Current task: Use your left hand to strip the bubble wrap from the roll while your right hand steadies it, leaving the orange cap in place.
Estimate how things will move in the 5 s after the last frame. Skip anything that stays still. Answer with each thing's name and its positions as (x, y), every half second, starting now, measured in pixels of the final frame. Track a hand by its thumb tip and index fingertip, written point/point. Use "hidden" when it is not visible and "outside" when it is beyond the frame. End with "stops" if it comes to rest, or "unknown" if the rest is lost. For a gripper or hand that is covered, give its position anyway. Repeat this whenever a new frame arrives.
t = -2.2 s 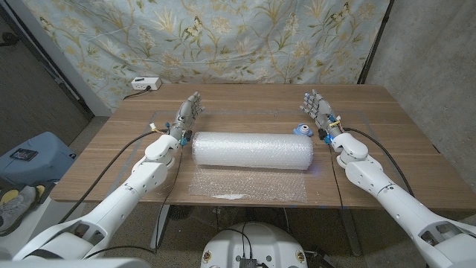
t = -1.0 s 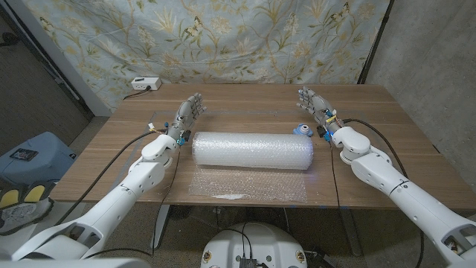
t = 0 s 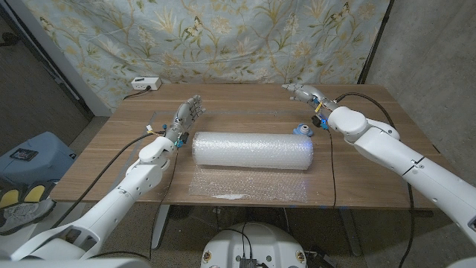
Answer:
right hand: (287, 88)/(282, 86) (281, 91)/(277, 89) (277, 97)/(273, 95) (272, 101)/(270, 100) (266, 107)/(267, 100) (260, 113)/(264, 101) (254, 120)/(260, 103) (248, 128)/(255, 108) (242, 135)/(248, 112) (237, 138)/(241, 116) (232, 141)/(237, 119)

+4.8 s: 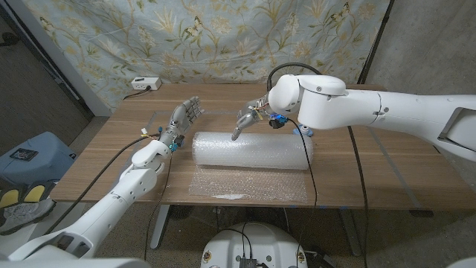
right hand: (234, 139)/(239, 117) (229, 144)/(235, 121) (230, 148)/(236, 123) (232, 151)/(236, 125) (233, 154)/(238, 126) (235, 156)/(239, 128) (236, 158)/(240, 130) (237, 161)/(241, 131) stops

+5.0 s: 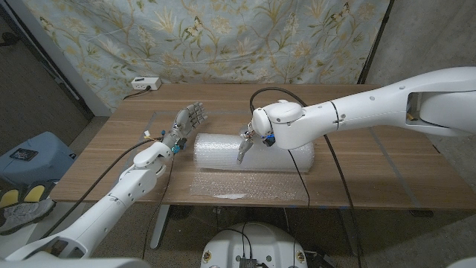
bubble wrap roll: (254, 156) (256, 154) (256, 154) (257, 153) (257, 154) (257, 154) (258, 153) (259, 150) (259, 147) (259, 145) (261, 140)
right hand: (239, 163)/(242, 133) (242, 161)/(245, 132) (242, 160)/(245, 132) (243, 159)/(245, 132) (243, 158)/(245, 132) (242, 157)/(245, 132) (243, 155)/(247, 130) (244, 151)/(249, 126) (244, 146)/(250, 122) (245, 141)/(252, 118) (248, 134)/(256, 113)

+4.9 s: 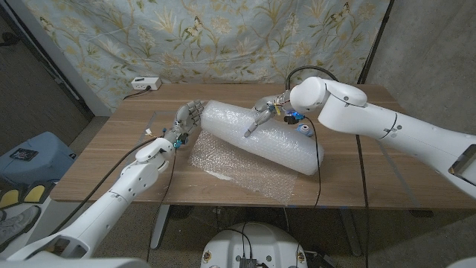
bubble wrap roll: (260, 141) (266, 136) (270, 132) (273, 126) (275, 120) (276, 112) (277, 106) (277, 103) (277, 101) (277, 98) (277, 96)
left hand: (192, 103)/(204, 102) (199, 99)/(210, 97) (204, 98)/(215, 96) (212, 97)/(220, 96) (218, 96)/(225, 96) (221, 96)/(229, 97) (222, 96)/(231, 99) (223, 97)/(232, 100) (224, 98)/(233, 102) (226, 101)/(235, 105) (227, 103)/(238, 107)
right hand: (246, 136)/(254, 114) (253, 127)/(263, 107) (257, 120)/(268, 101) (261, 112)/(272, 96) (264, 105)/(275, 91) (265, 96)/(277, 85) (267, 89)/(280, 79) (268, 85)/(280, 77) (269, 82)/(281, 75) (271, 79)/(283, 73) (273, 75)/(285, 71)

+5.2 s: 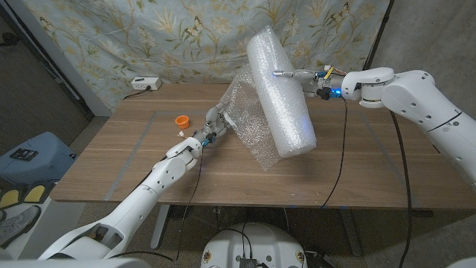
left hand: (227, 103)/(239, 108) (229, 103)/(242, 107) (233, 103)/(244, 108) (237, 103)/(247, 109) (239, 103)/(248, 110) (239, 103)/(249, 111) (239, 103)/(249, 111) (238, 105)/(249, 111) (238, 105)/(248, 112) (237, 107)/(247, 114) (237, 109)/(246, 116)
right hand: (274, 73)/(285, 70) (272, 69)/(283, 67) (271, 68)/(282, 66) (271, 67)/(281, 66) (270, 66)/(280, 66) (270, 66)/(280, 66) (269, 66)/(280, 66) (271, 70)/(280, 72) (274, 72)/(280, 77) (279, 74)/(283, 80) (283, 76)/(285, 84)

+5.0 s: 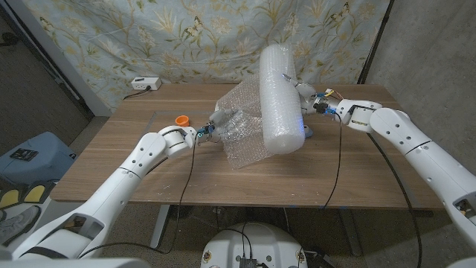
bubble wrap roll: (277, 101) (277, 105) (277, 108) (277, 110) (278, 110) (278, 111) (277, 113) (276, 115) stops
left hand: (237, 109)/(246, 116) (235, 112)/(245, 118) (234, 114)/(245, 120) (234, 116)/(244, 121) (233, 117)/(243, 121) (230, 115)/(240, 119) (228, 113)/(237, 116) (226, 113)/(236, 116) (225, 114)/(235, 117) stops
right hand: (283, 76)/(285, 84) (283, 79)/(285, 88) (282, 82)/(284, 92) (282, 84)/(284, 95) (284, 85)/(284, 95) (284, 86)/(285, 97) (283, 89)/(284, 100) (282, 91)/(283, 102) stops

